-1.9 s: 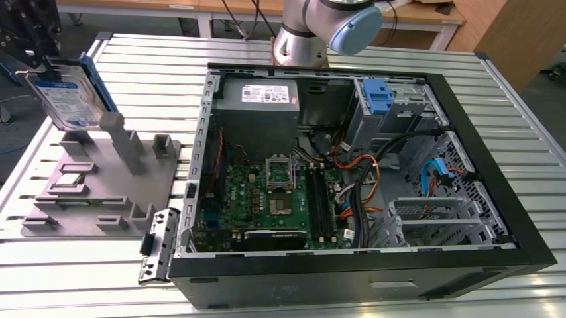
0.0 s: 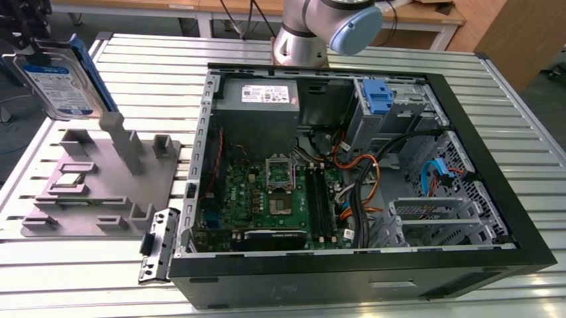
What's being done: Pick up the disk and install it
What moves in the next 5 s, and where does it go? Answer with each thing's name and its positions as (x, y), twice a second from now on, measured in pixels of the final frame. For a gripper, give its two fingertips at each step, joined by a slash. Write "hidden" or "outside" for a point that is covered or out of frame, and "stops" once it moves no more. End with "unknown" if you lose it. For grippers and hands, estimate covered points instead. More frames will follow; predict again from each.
hard disk in blue caddy: (63, 80) (61, 77) (60, 76) (58, 74) (56, 68) (52, 62) (47, 54) (43, 47) (40, 39) (36, 32) (33, 24)
gripper: (48, 68)/(40, 80) (45, 64)/(37, 75) (44, 63)/(37, 75) (42, 60)/(35, 72) (39, 55)/(31, 67) (34, 48)/(26, 60) (28, 39)/(19, 51) (20, 28)/(11, 40) (11, 16)/(1, 28) (3, 3)/outside outside

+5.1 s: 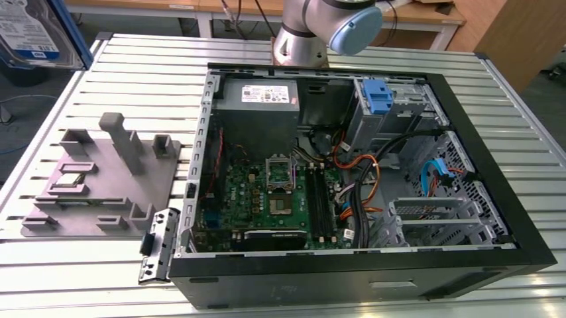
hard disk in blue caddy: (32, 23) (33, 23) (34, 23) (36, 22) (37, 22) (38, 22) (39, 22) (39, 22) (40, 22) stops

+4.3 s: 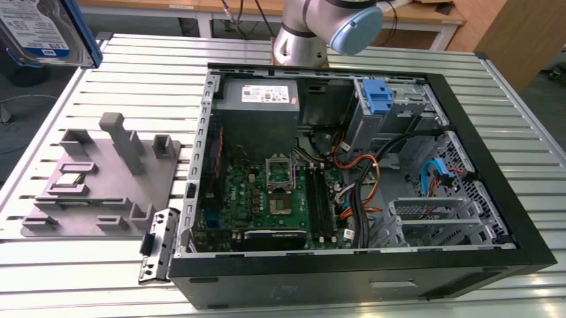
hard disk in blue caddy: (41, 22) (43, 22) (45, 22) (48, 22) (50, 22) (52, 22) (52, 22) (52, 22) (56, 22) (62, 22) (66, 22)

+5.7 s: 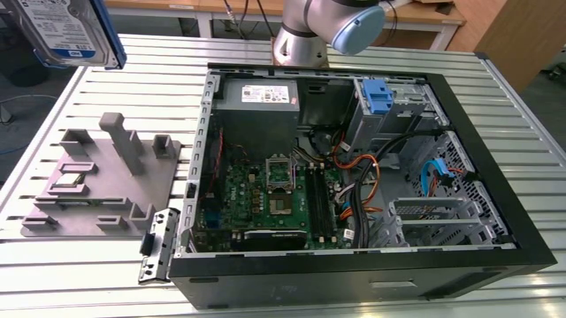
hard disk in blue caddy: (68, 22) (69, 22) (70, 22) (74, 23) (80, 23) (88, 23) (95, 23) (101, 24) (107, 24) (112, 24) (115, 24)

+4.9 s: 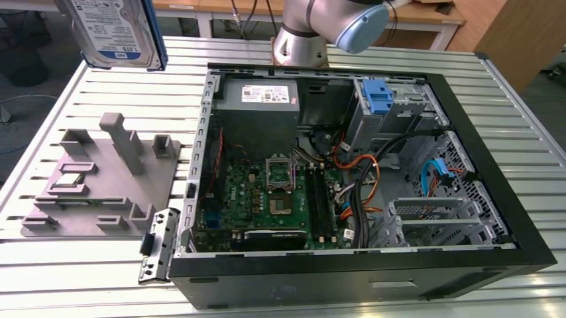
hard disk in blue caddy: (115, 24) (118, 24) (120, 24) (122, 24) (124, 24) (127, 24) (129, 24) (131, 25) (142, 25) (154, 25) (168, 25)

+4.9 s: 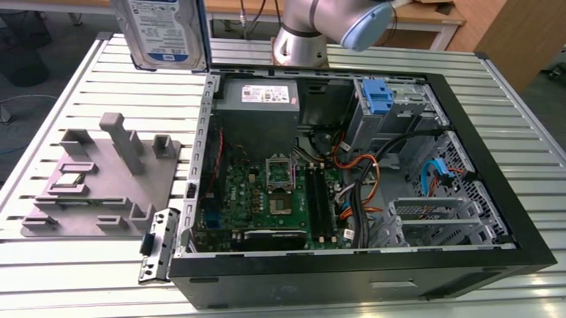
hard disk in blue caddy: (164, 25) (180, 26) (197, 26) (214, 26) (230, 26) (233, 27) (236, 27) (239, 27) (242, 27) (247, 27) (252, 27)

